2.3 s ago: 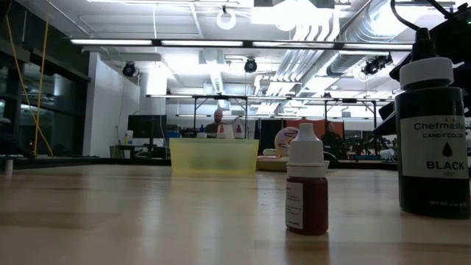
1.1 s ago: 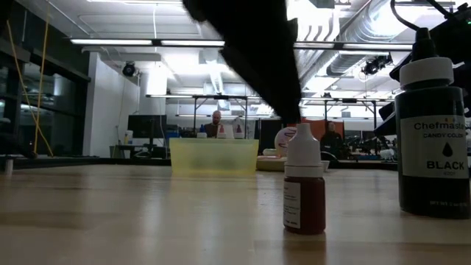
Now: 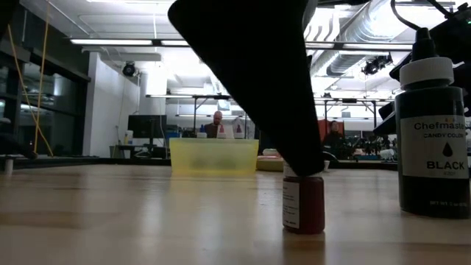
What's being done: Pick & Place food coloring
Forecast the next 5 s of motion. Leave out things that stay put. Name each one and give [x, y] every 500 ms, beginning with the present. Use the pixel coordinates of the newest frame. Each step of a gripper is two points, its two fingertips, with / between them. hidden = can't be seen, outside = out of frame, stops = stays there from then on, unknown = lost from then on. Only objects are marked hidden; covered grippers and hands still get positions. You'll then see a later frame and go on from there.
small red food coloring bottle: [304, 183] [303, 183] [301, 180] [279, 136] [248, 26] [229, 14] [224, 34] [216, 64] [201, 90] [202, 132] hidden
left gripper: [311, 175]/[293, 163] [314, 175]/[296, 164] [310, 172]/[298, 165] [294, 144]/[285, 141] outside outside [229, 30]/[220, 30] [220, 63]/[213, 62] [205, 88]/[198, 88] [207, 128]/[199, 128] [200, 148]/[192, 147]

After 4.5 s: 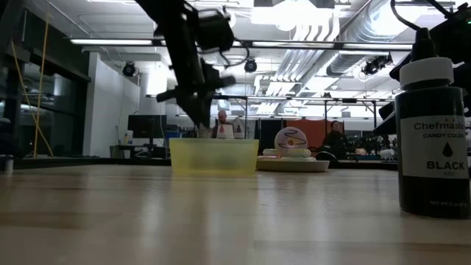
left gripper: [207, 128]/[199, 128] [200, 148]/[192, 147] [197, 153]/[189, 152] [196, 156]/[188, 155] [198, 156]/[185, 155] [199, 153]/[186, 152] [202, 146]/[189, 146] [210, 105]/[204, 104] [220, 51]/[227, 39] [262, 20]/[261, 4] [320, 30]/[307, 15]

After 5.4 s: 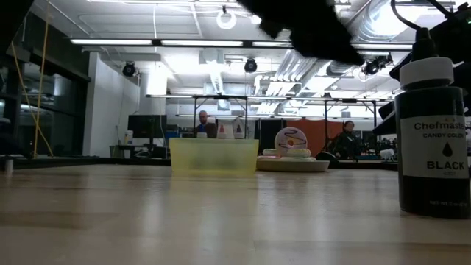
large black food coloring bottle: [431, 131] [431, 131] [431, 131] [431, 131] [431, 131] [423, 110] [401, 57] [380, 4] [302, 0] hidden [228, 25]
left gripper: [364, 63]/[350, 38] [395, 104]/[383, 79] [422, 61]/[398, 82] [442, 53]/[410, 85] [451, 69]/[420, 86] [453, 74]/[427, 84] outside outside outside outside outside

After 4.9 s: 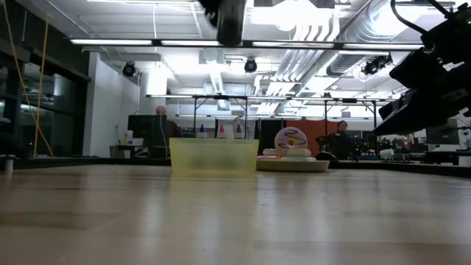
large black food coloring bottle: [232, 13] [213, 74] [214, 105] [215, 130] [216, 142] [215, 145] stops
left gripper: outside [221, 57]/[212, 58] [222, 90]/[214, 91] [223, 118]/[216, 117] [224, 129]/[217, 129] [222, 131]/[216, 130] [222, 127]/[224, 124] [223, 98]/[229, 91] [205, 37]/[205, 29] [166, 21]/[159, 12] [136, 57]/[129, 41]

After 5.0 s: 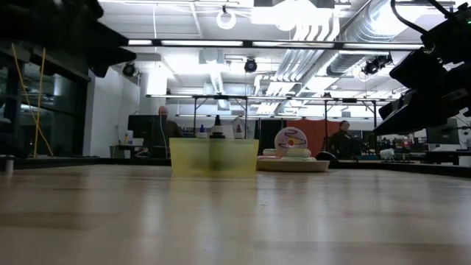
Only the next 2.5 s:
left gripper: [136, 57]/[129, 41] [118, 53]/[113, 48] [120, 46]/[116, 43] [124, 68]/[120, 65] [125, 78]/[122, 75] [126, 84]/[123, 80]

